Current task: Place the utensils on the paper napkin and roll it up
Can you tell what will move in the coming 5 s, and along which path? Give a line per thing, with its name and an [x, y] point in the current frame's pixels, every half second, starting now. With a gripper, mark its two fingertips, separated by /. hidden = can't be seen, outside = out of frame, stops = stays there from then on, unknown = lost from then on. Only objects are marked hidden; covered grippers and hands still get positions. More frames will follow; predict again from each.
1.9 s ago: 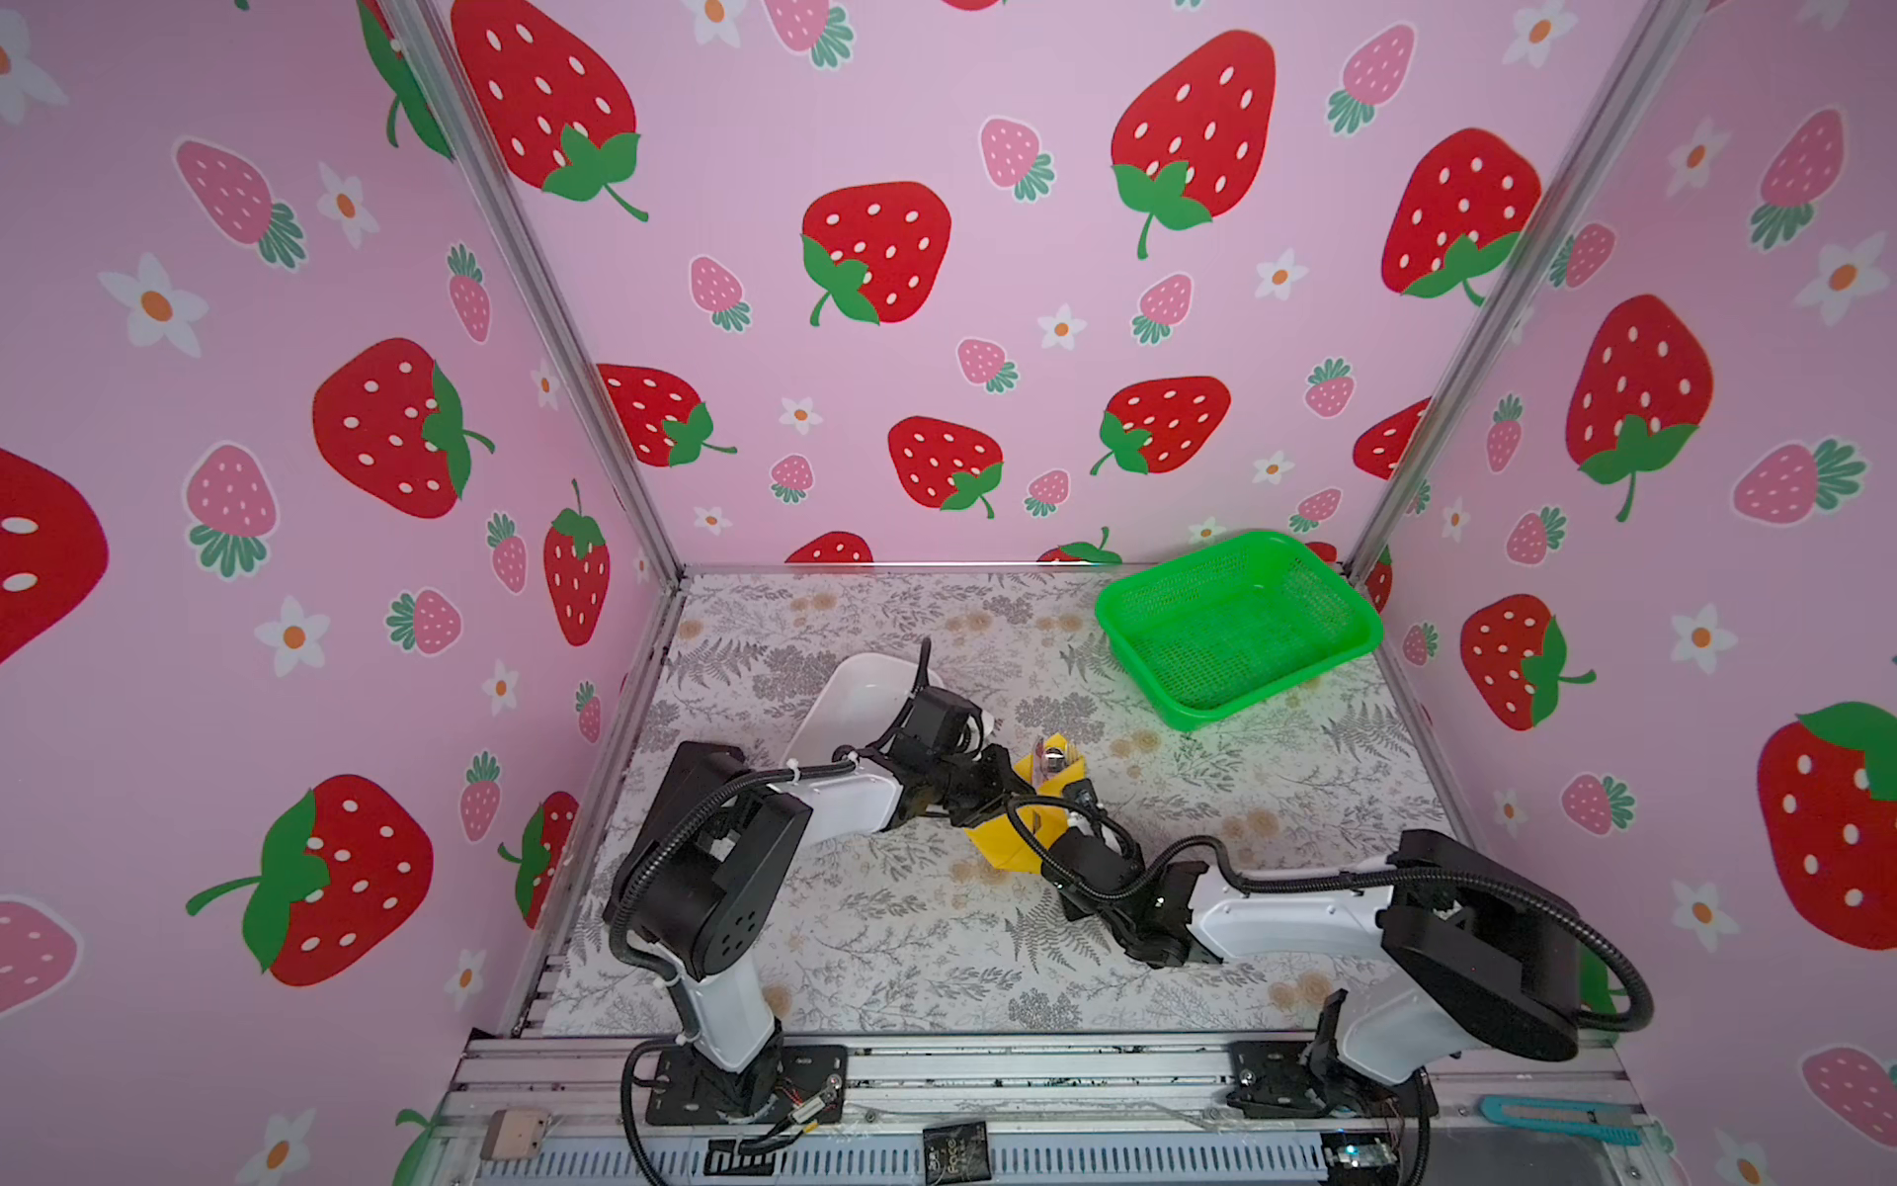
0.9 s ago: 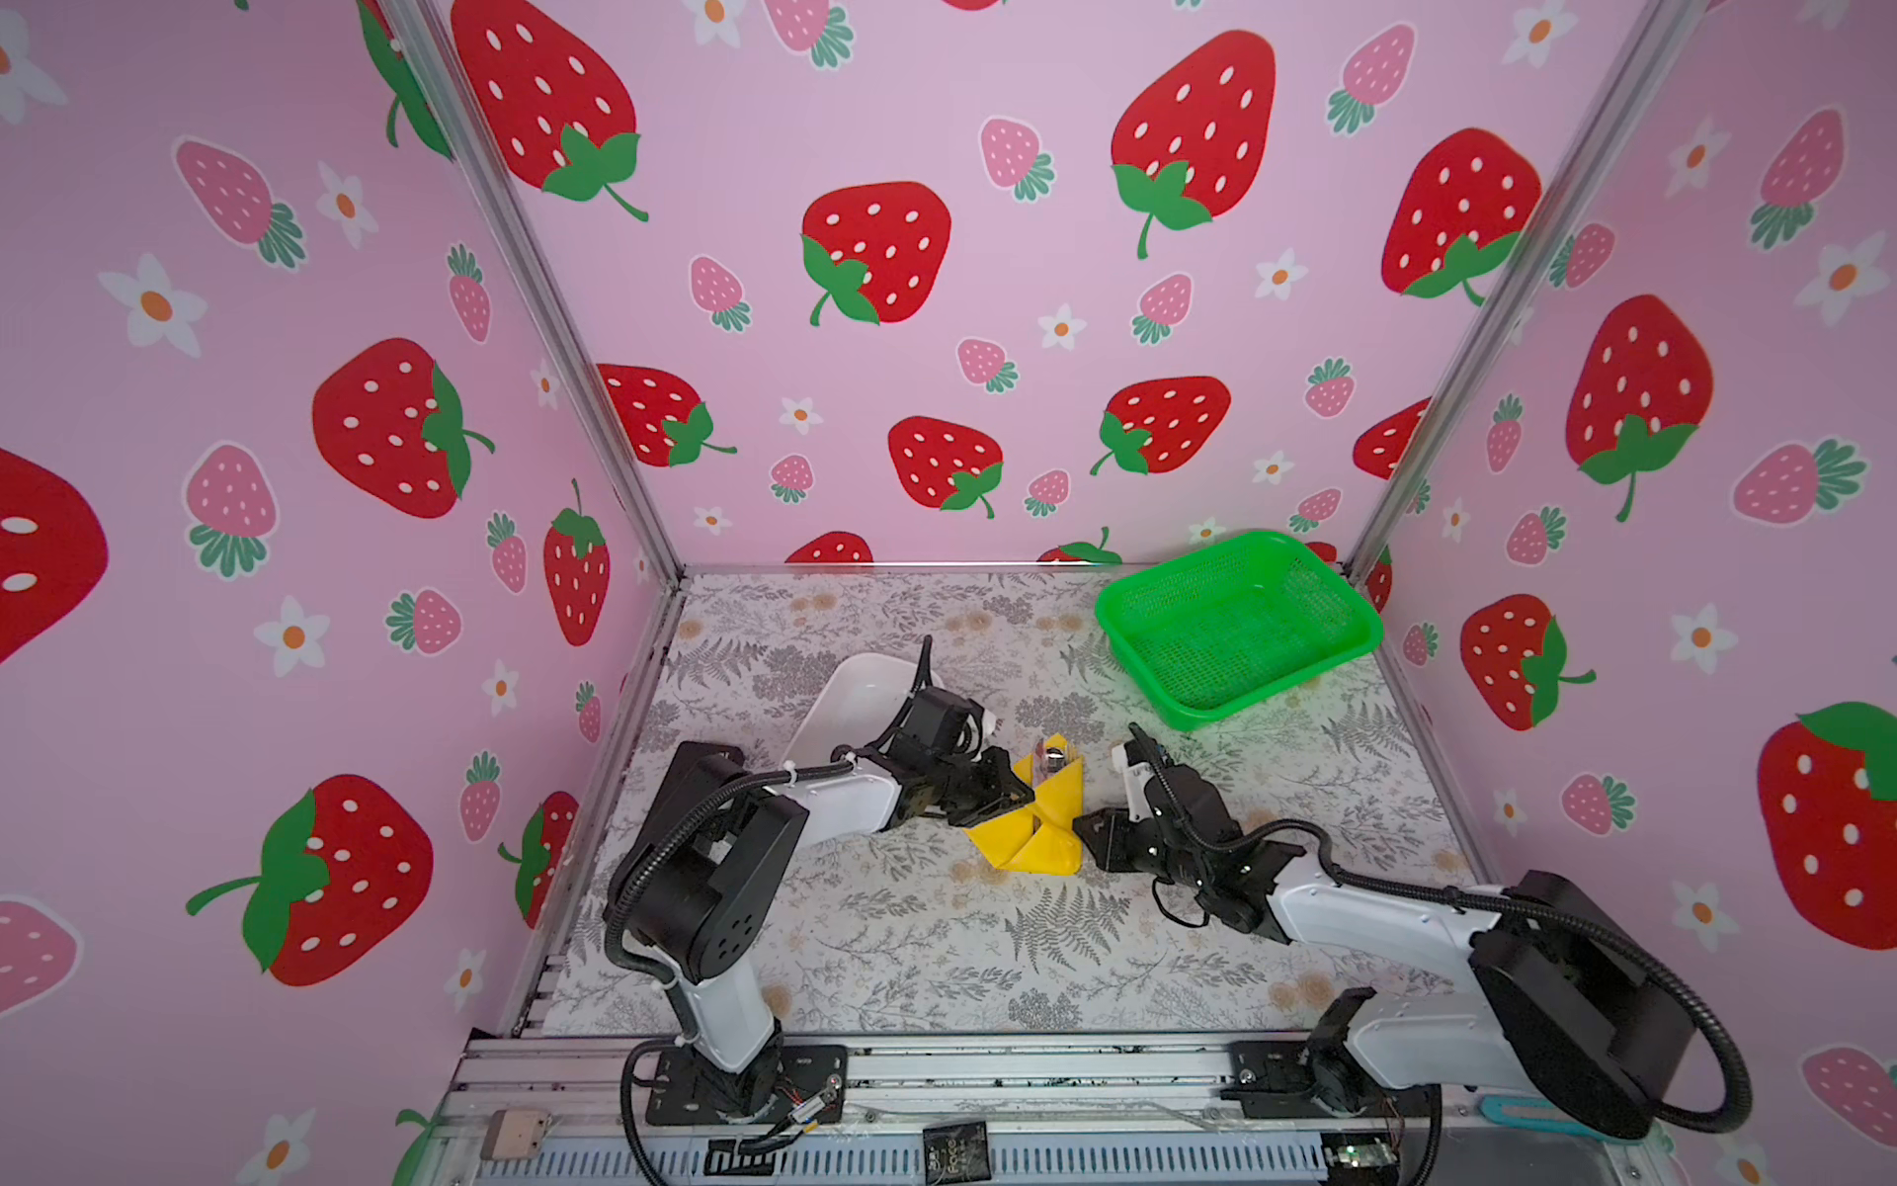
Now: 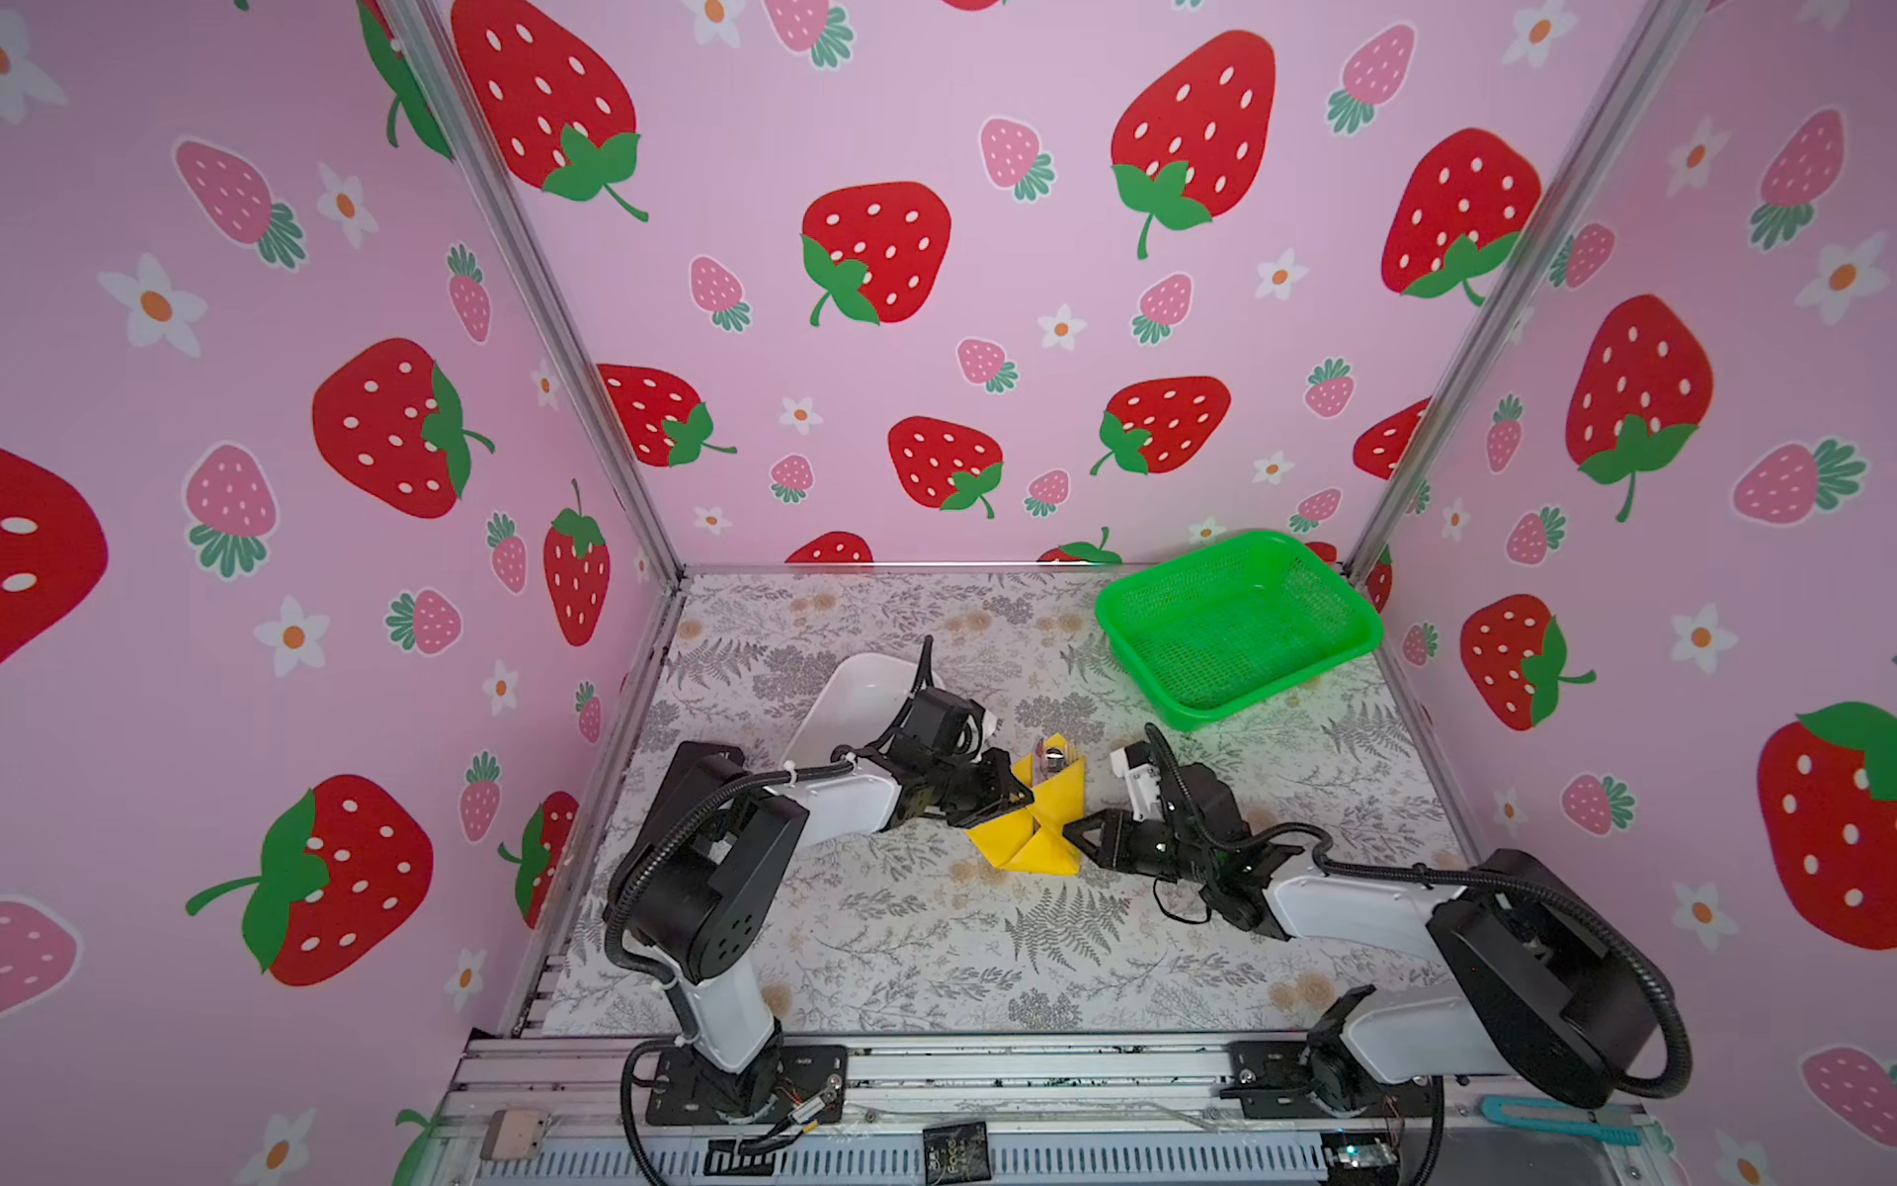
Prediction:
robot's right gripper: [1062, 830]/[1067, 832] [1057, 848]/[1062, 850] [1056, 862]/[1062, 864] [1066, 849]/[1074, 851] [1068, 846]/[1075, 848] [1054, 861]/[1059, 863] [1056, 848]/[1061, 850] [1056, 854]/[1060, 856] [1065, 820]/[1070, 822] [1063, 784]/[1067, 787] [1064, 771]/[1069, 773]

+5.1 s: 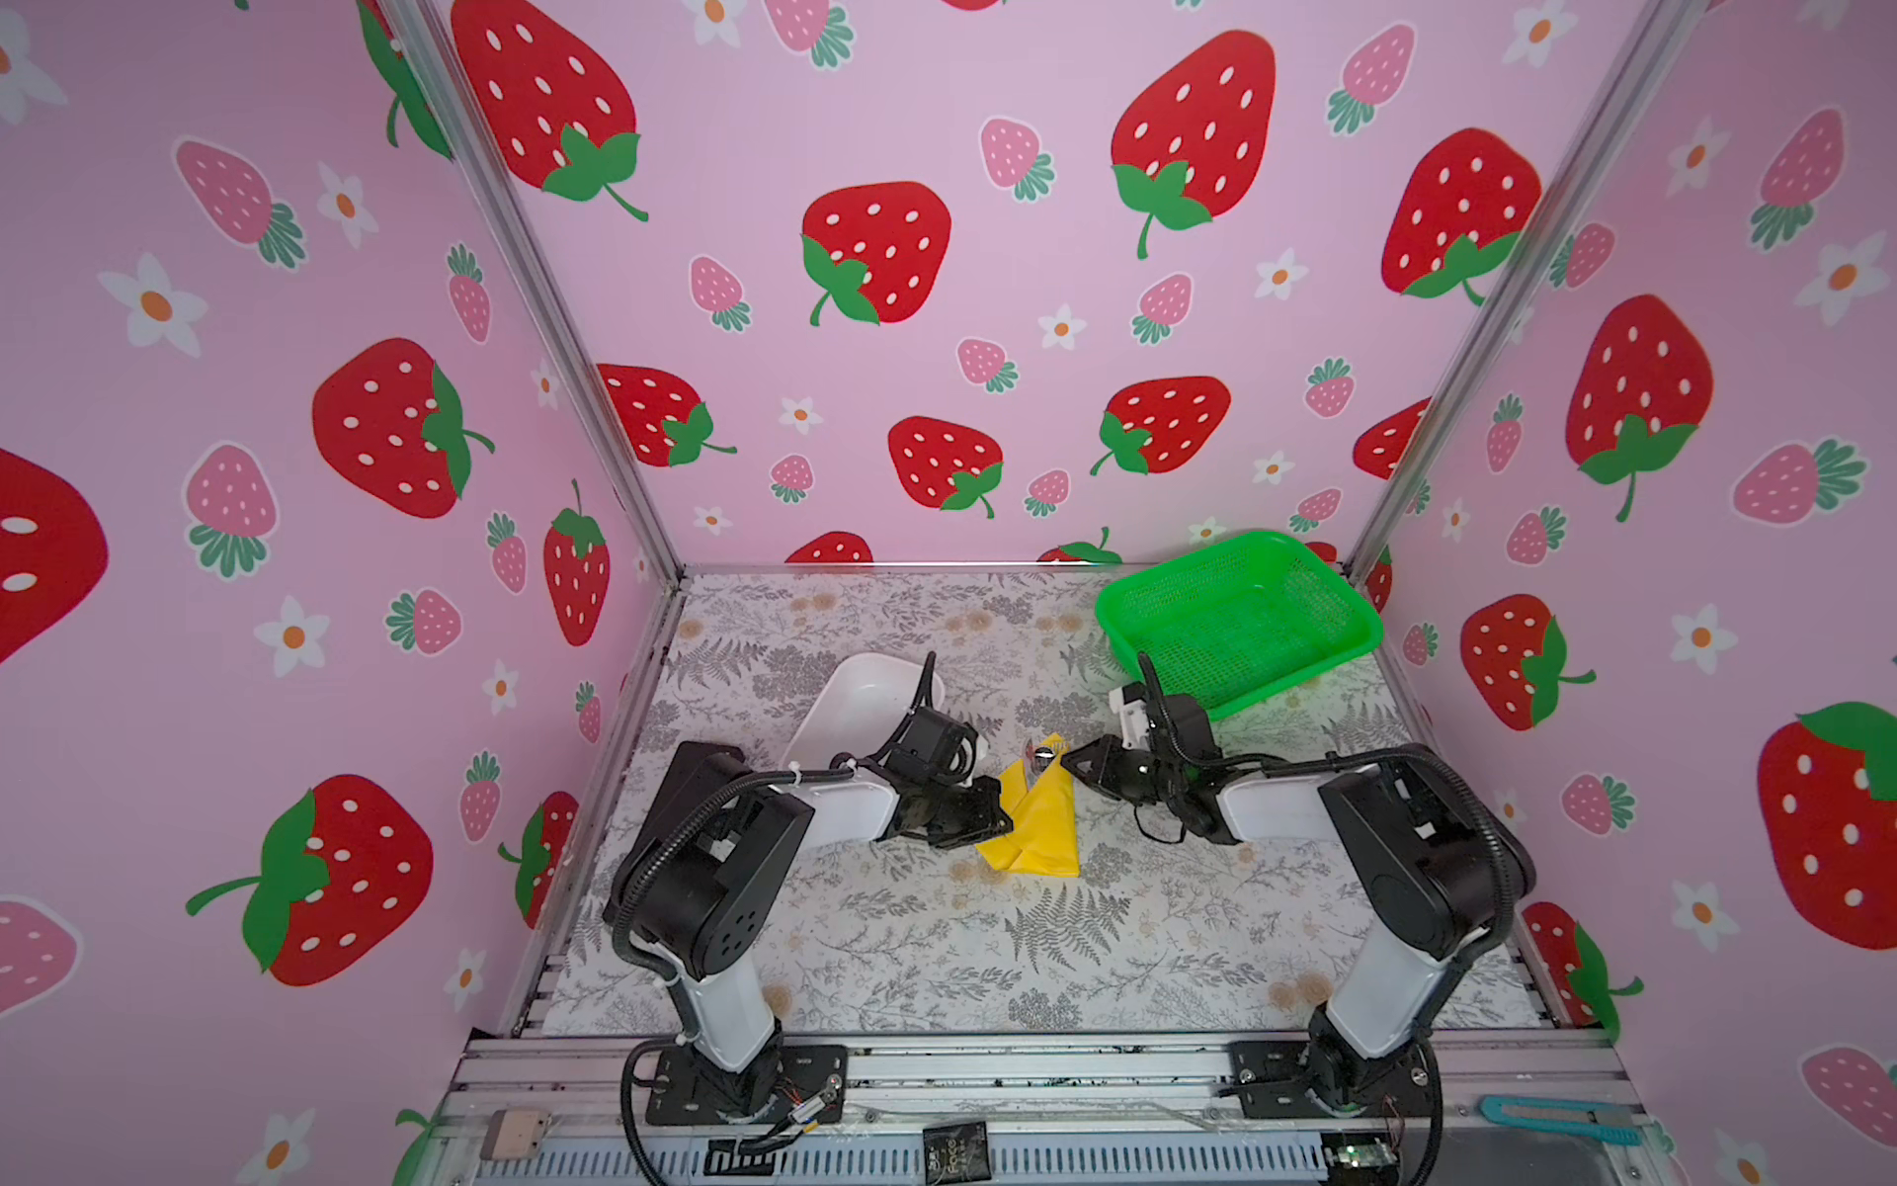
robot's left gripper: [1012, 817]/[1012, 817] [1013, 812]/[1013, 812] [1013, 812]/[1013, 812] [1012, 811]/[1012, 811] [1012, 811]/[1012, 811] [1012, 811]/[1012, 811] [1011, 811]/[1012, 811] [1011, 811]/[1011, 811] [982, 801]/[1003, 796] [988, 781]/[1009, 776] [999, 783]/[1019, 776]
robot's right gripper: [1062, 756]/[1066, 759] [1060, 750]/[1064, 753] [1073, 752]/[1078, 755] [1064, 848]/[1069, 850] [1043, 859]/[1048, 861] [1038, 854]/[1043, 856] stops

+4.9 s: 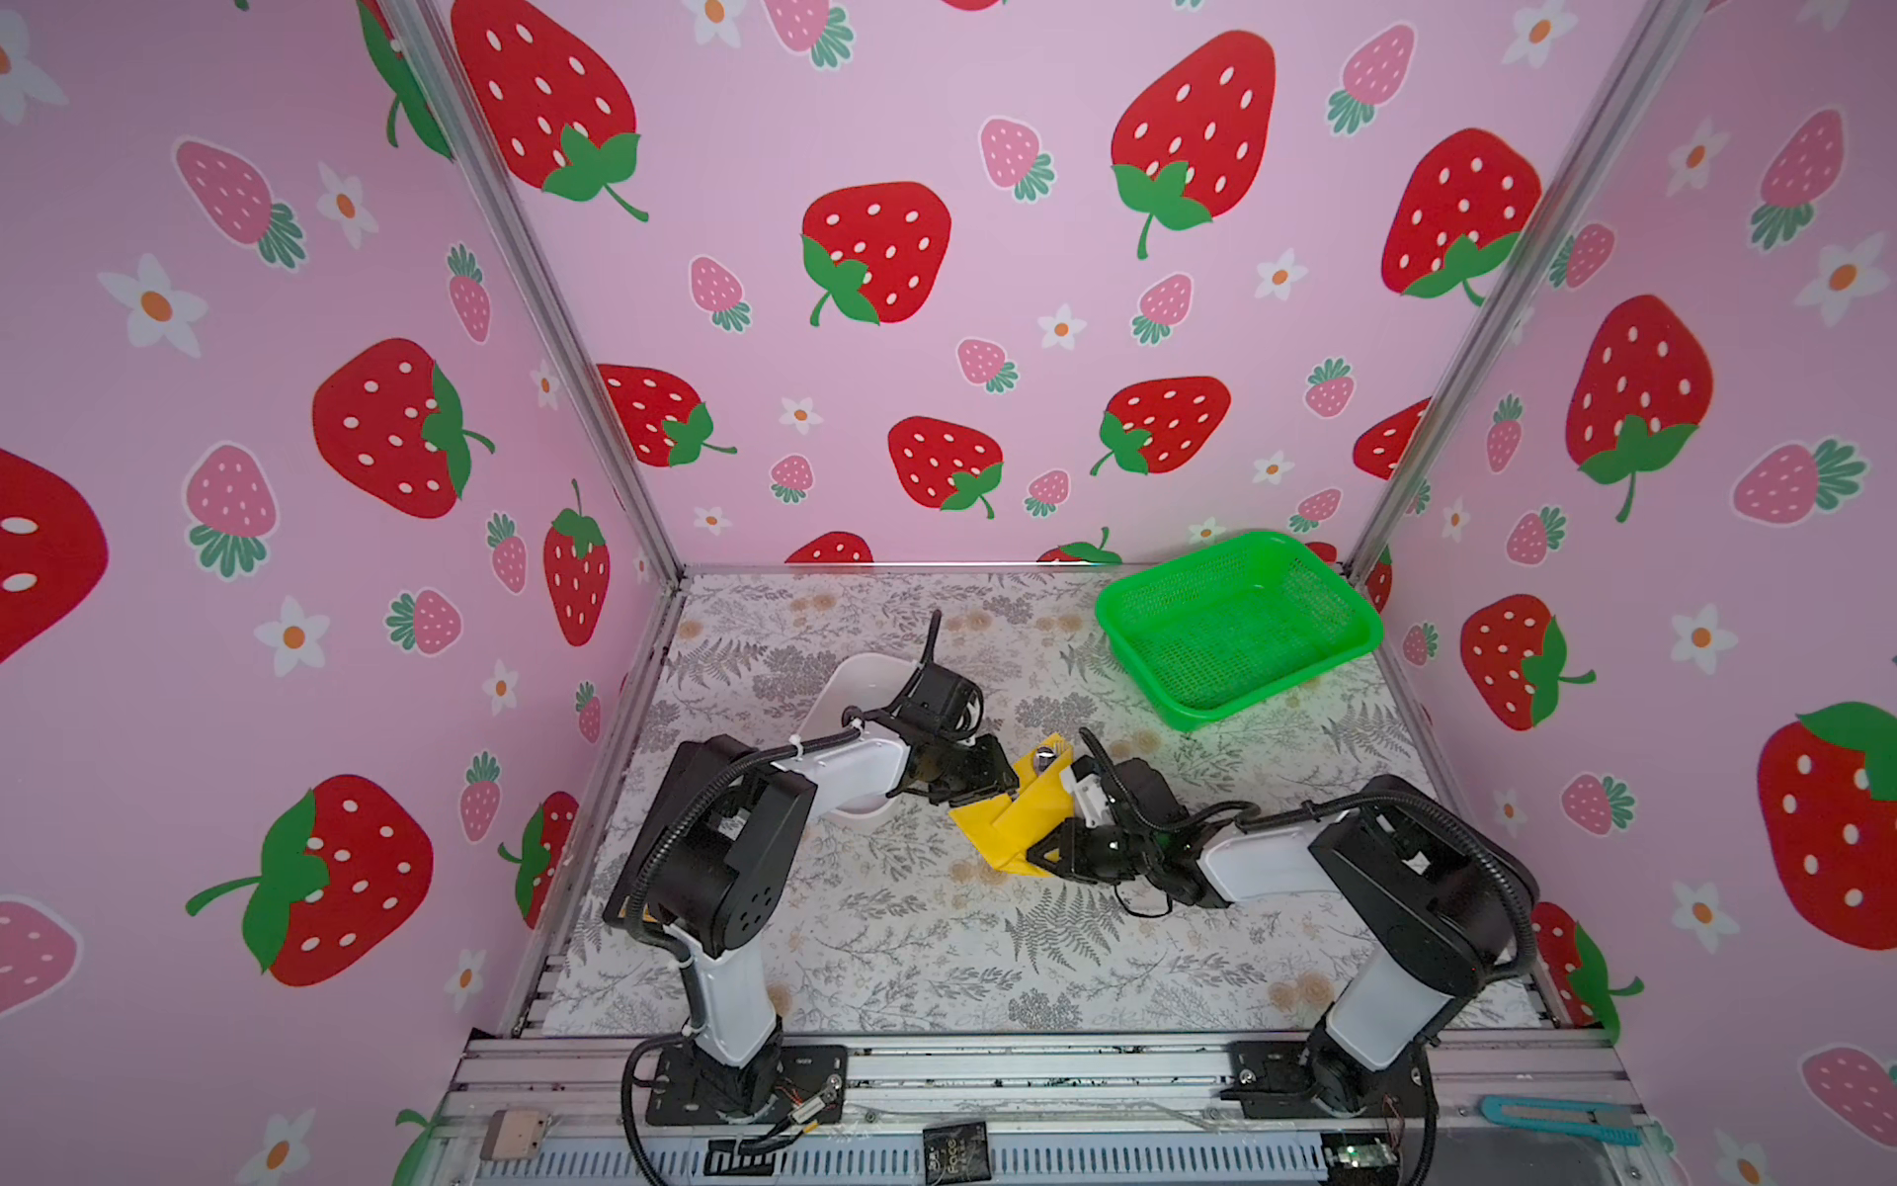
robot's left gripper: [997, 781]/[1018, 774] [1006, 782]/[1026, 775] [1024, 778]/[1043, 772] [1028, 777]/[1048, 771] [969, 799]/[992, 793] [957, 815]/[981, 809] [972, 804]/[994, 796] [978, 808]/[992, 801] [981, 807]/[983, 806] [992, 800]/[992, 800] [1014, 785]/[1014, 785]

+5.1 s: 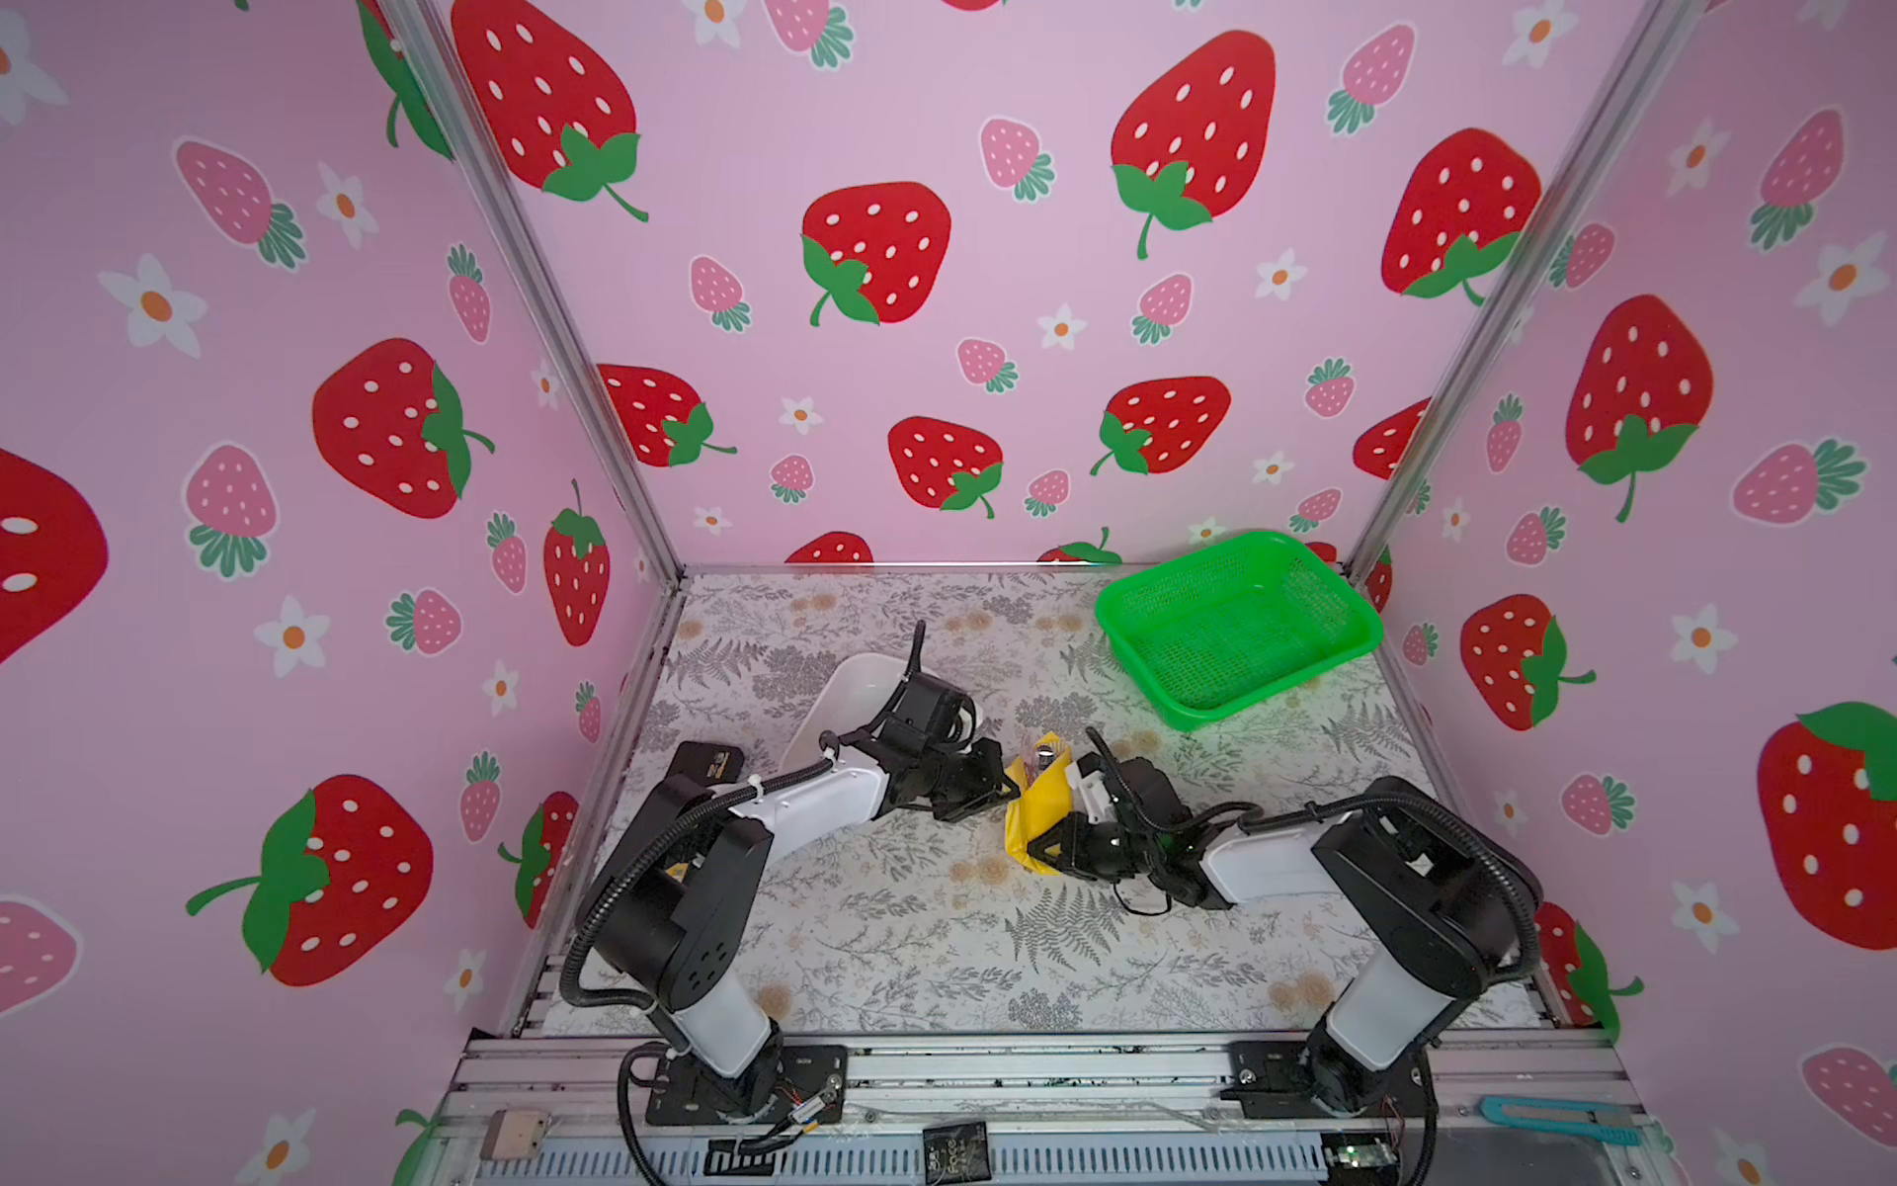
robot's left gripper: [1019, 785]/[1019, 785] [1021, 784]/[1021, 784] [1022, 784]/[1022, 784] [1042, 780]/[1042, 780] [1055, 776]/[1055, 776] [1047, 766]/[1047, 766] [1040, 773]/[1040, 773] [1047, 774]/[1049, 772] [1069, 773]/[1072, 771] stops

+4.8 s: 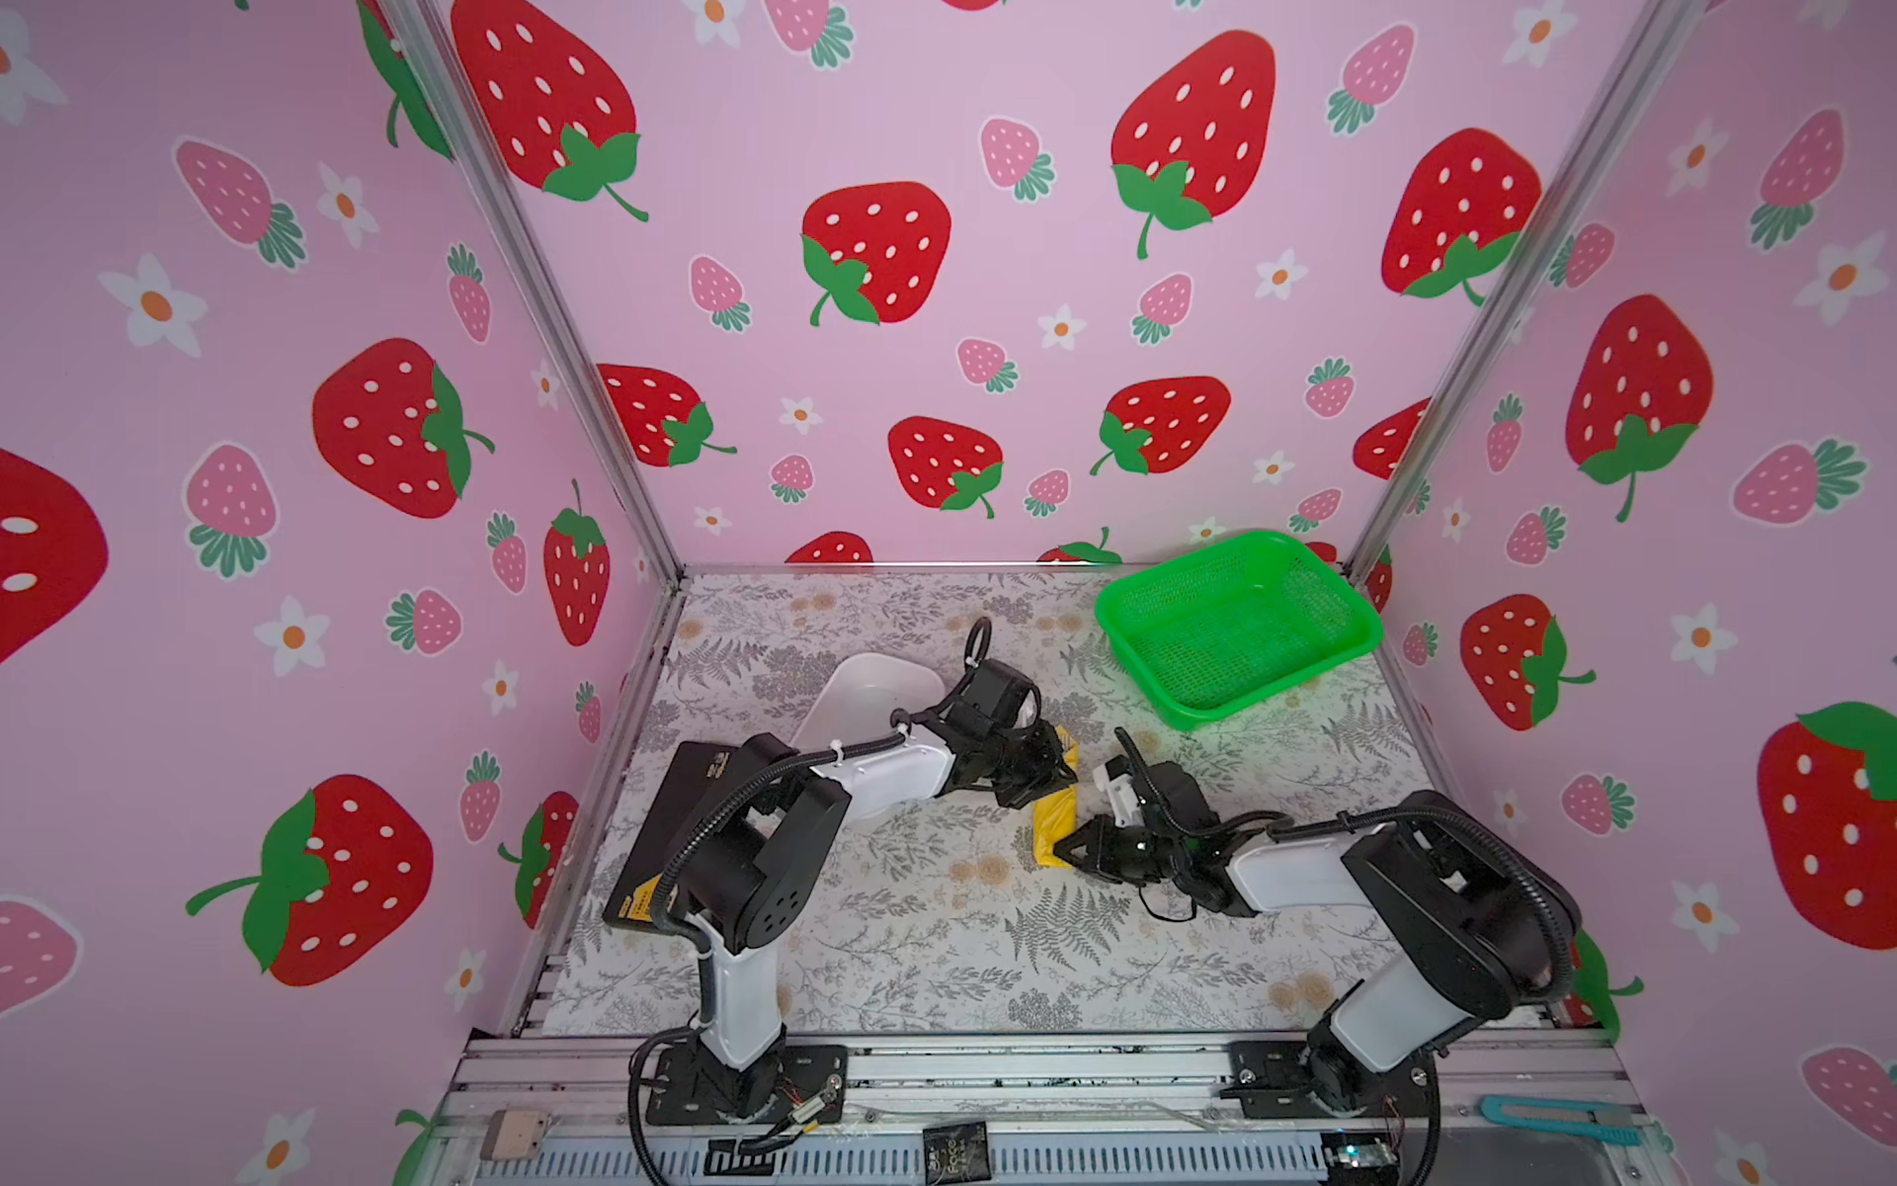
robot's right gripper: [1052, 847]/[1057, 849] [1052, 847]/[1057, 849] [1057, 844]/[1066, 847] [1071, 831]/[1096, 844] stops

